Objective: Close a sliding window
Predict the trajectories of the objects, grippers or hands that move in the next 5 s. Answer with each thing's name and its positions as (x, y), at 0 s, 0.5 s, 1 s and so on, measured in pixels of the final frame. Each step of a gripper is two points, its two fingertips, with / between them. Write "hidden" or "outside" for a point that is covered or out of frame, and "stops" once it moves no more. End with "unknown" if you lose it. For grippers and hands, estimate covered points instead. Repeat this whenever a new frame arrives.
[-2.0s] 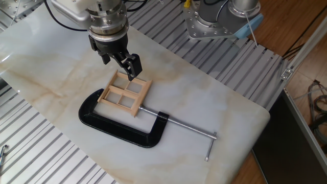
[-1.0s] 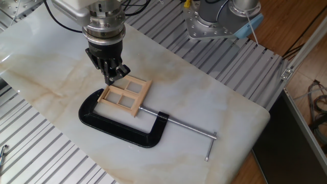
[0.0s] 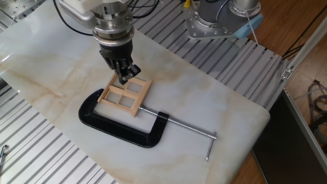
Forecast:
gripper: (124, 82)/(124, 81) (129, 82)/(129, 82) (131, 84)/(131, 84) (130, 83)/(130, 83) (129, 82)/(129, 82) (128, 82)/(128, 81) (125, 80)/(125, 80) (130, 73)/(129, 73) (126, 77)/(126, 77) (123, 84)/(123, 83) (123, 86)/(123, 86)

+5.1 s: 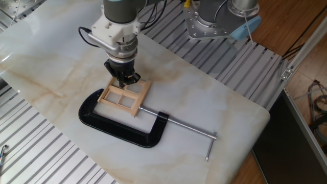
gripper: (123, 86)/(123, 86) (124, 87)/(124, 86) (126, 87)/(126, 87) (129, 87)/(129, 87) stops

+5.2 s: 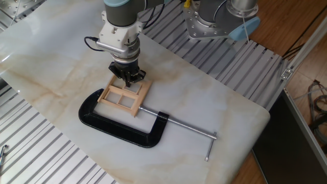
wooden sliding window sash: (132, 86) (130, 86) (129, 85) (127, 85) (125, 84) (124, 84) stops
gripper: (129, 85)/(129, 85) (128, 84)/(128, 84) (126, 84)/(126, 84) (125, 83)/(125, 83) (123, 82)/(123, 82) (121, 82)/(121, 82) (119, 81)/(119, 81) (118, 81)/(118, 80) (119, 81)/(119, 81) (122, 82)/(122, 82) (123, 81)/(123, 81)

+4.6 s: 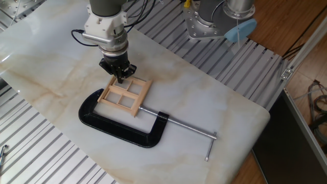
gripper: (122, 82)/(122, 82) (123, 81)/(123, 81) (125, 83)/(125, 83) (129, 86)/(128, 86) (132, 89)/(132, 89) stops

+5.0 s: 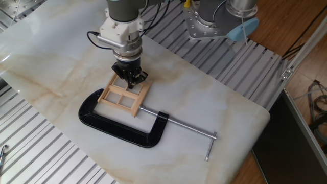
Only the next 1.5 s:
gripper: (132, 87)/(132, 87) (134, 87)/(134, 87) (135, 84)/(135, 84) (130, 78)/(130, 78)

